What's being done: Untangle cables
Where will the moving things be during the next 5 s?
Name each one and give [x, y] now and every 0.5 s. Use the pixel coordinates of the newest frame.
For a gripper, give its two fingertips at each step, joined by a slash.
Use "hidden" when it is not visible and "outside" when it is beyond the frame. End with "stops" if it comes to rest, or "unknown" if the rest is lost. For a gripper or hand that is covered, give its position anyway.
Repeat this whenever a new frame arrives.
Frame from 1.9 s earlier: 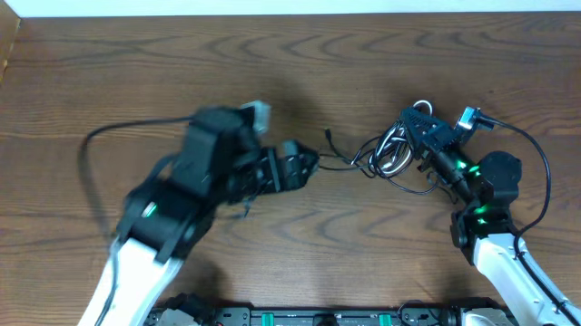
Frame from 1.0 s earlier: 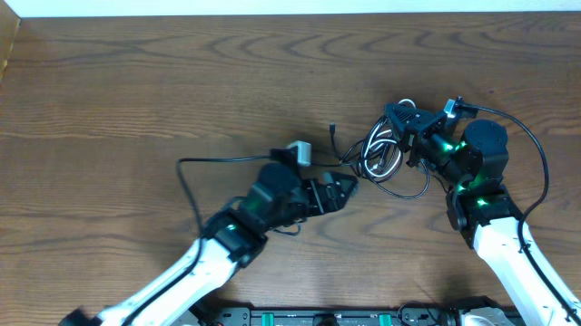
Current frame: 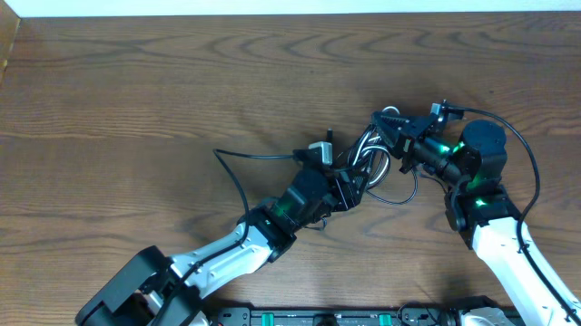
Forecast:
black cable: [367, 165] [361, 163] [336, 161] [340, 171] [351, 173] [351, 175] [353, 187] [353, 187] [350, 191] [347, 195] [357, 192]
white cable: [375, 151] [369, 151] [333, 145] [335, 158] [355, 153] [355, 155] [361, 173] [361, 174] [365, 173] [369, 172] [392, 178]
robot's left gripper: [349, 178]/[368, 176] [358, 176]/[359, 176] [331, 175]/[332, 175] [344, 175]/[345, 175] [356, 168]/[356, 168] [357, 171]/[357, 172] [358, 191]/[359, 192] stops
robot's right gripper: [373, 117]/[373, 117] [366, 121]/[366, 121] [362, 117]/[370, 127] [368, 161]/[384, 174] [361, 176]/[372, 188] [358, 173]/[371, 184] [383, 152]/[396, 163] [381, 161]/[387, 166] [361, 164]/[368, 169] [379, 155]/[381, 156] [430, 162]/[430, 162]

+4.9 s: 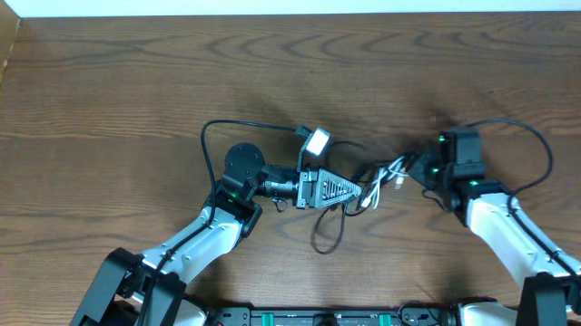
black cable: [354, 188] [369, 206] [351, 203] [340, 199] stops
white cable: [386, 177] [418, 186] [395, 182] [372, 175] [368, 173] [367, 173] [366, 174] stops
robot's left gripper: [360, 192]/[360, 192] [360, 194]/[360, 194] [342, 174]/[342, 174] [286, 173]/[306, 160] [274, 188]/[306, 177] [294, 198]/[334, 201] [310, 192]/[329, 196] [319, 194]/[320, 194] stops
robot's right gripper: [419, 162]/[419, 162] [456, 163]/[456, 163] [423, 150]/[423, 150] [419, 156]/[421, 157] [415, 158]/[418, 160] [415, 161]/[418, 164] [416, 163]/[420, 166] [373, 165]/[378, 166] [346, 194]/[351, 194] [358, 229]/[358, 229] [351, 203]/[372, 200]

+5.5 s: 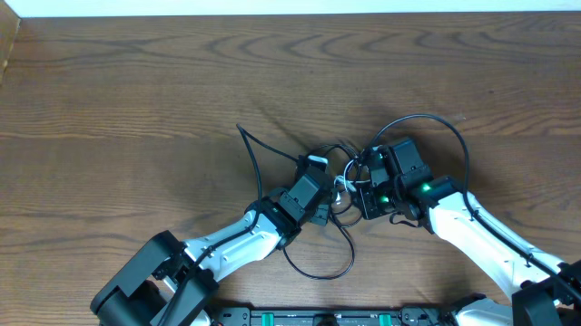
robot's right gripper: [356, 199]/[357, 199] [354, 229]/[354, 229] [363, 210]/[375, 205] [344, 200]/[359, 198] [348, 200]/[359, 199] [357, 199]/[357, 199] [363, 191]/[363, 191] [374, 195]/[381, 192] [358, 212]/[373, 210] [355, 200]/[364, 200] [354, 197]/[358, 197]

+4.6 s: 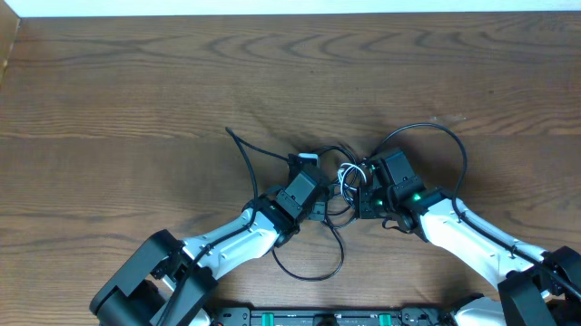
white cable: [360, 178] [360, 178] [360, 178] [360, 178] [362, 180] [364, 180] [362, 180] [359, 177] [353, 164] [346, 158] [339, 154]
robot's left gripper: [315, 193]/[316, 193] [315, 193]/[316, 193] [315, 193]/[316, 193] [314, 193]/[316, 193] [314, 193]/[316, 193] [314, 193]/[316, 193] [320, 179]/[321, 179] [316, 183]/[317, 184] [315, 184]/[316, 184] [314, 185]/[316, 185] [305, 186]/[315, 187]
robot's right gripper: [355, 199]/[363, 199] [354, 196]/[358, 196] [353, 198]/[356, 198] [355, 198]/[355, 198] [361, 200]/[361, 200] [373, 202]/[375, 202] [342, 201]/[349, 200] [334, 191]/[344, 192] [336, 187]/[336, 187] [335, 183]/[335, 183] [332, 175]/[332, 175]

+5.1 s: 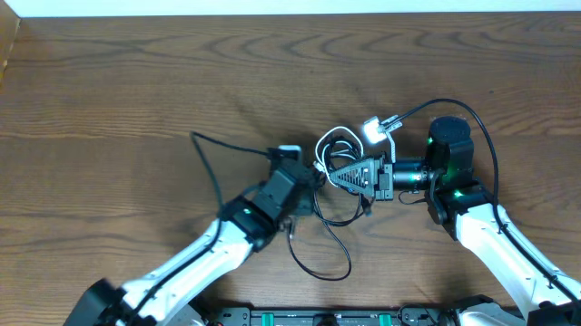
black cable: [332, 198] [332, 200] [331, 201] [327, 199] [322, 192] [317, 190] [328, 199] [330, 201] [330, 201] [323, 194] [307, 194]
white cable: [338, 154] [347, 156] [352, 158] [344, 158] [338, 151] [331, 142] [347, 153] [350, 155] [350, 155] [339, 146] [331, 163]
robot's left gripper: [297, 183]/[307, 184] [290, 170]/[326, 180] [308, 178]/[340, 198] [316, 180]/[318, 181] [308, 174]/[310, 174] [311, 174]/[312, 175] [328, 182]/[329, 183] [329, 183]/[330, 184] [329, 183]/[330, 184] [322, 172]/[326, 173] [319, 170]/[321, 171]
robot's right gripper: [332, 175]/[332, 175] [338, 173]/[338, 173] [343, 172]/[343, 172] [350, 172]/[350, 172] [367, 160]/[367, 160] [395, 164]/[398, 167] [373, 169]/[375, 172] [369, 163]/[371, 166] [354, 166]/[354, 166] [364, 181]/[364, 181] [385, 180]/[385, 180]

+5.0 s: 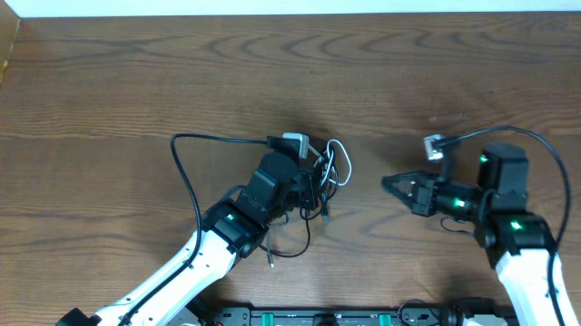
black cable: [307, 194] [318, 196] [323, 203] [324, 204] [322, 200] [323, 201] [323, 203] [322, 206] [326, 205] [339, 206] [351, 206]
white cable: [331, 163] [350, 160] [360, 169] [360, 171] [357, 164] [355, 165] [356, 168] [360, 172] [363, 168] [373, 171] [385, 175]
robot's left gripper: [319, 170]/[321, 171] [335, 167]/[336, 167] [345, 175]/[346, 175] [342, 173]/[343, 173] [341, 171]/[342, 171] [341, 172]/[342, 172] [343, 176]/[344, 176] [342, 187]/[344, 187] [347, 180]/[349, 180] [364, 178]/[365, 179] [372, 195]/[373, 196]
robot's right gripper: [385, 180]/[385, 180] [378, 194]/[389, 198] [370, 185]/[372, 186] [399, 227]/[399, 227] [374, 191]/[384, 200] [363, 180]/[371, 190] [376, 197]/[376, 197] [401, 186]/[407, 192] [376, 187]/[386, 196] [369, 181]/[379, 189] [393, 178]/[402, 185]

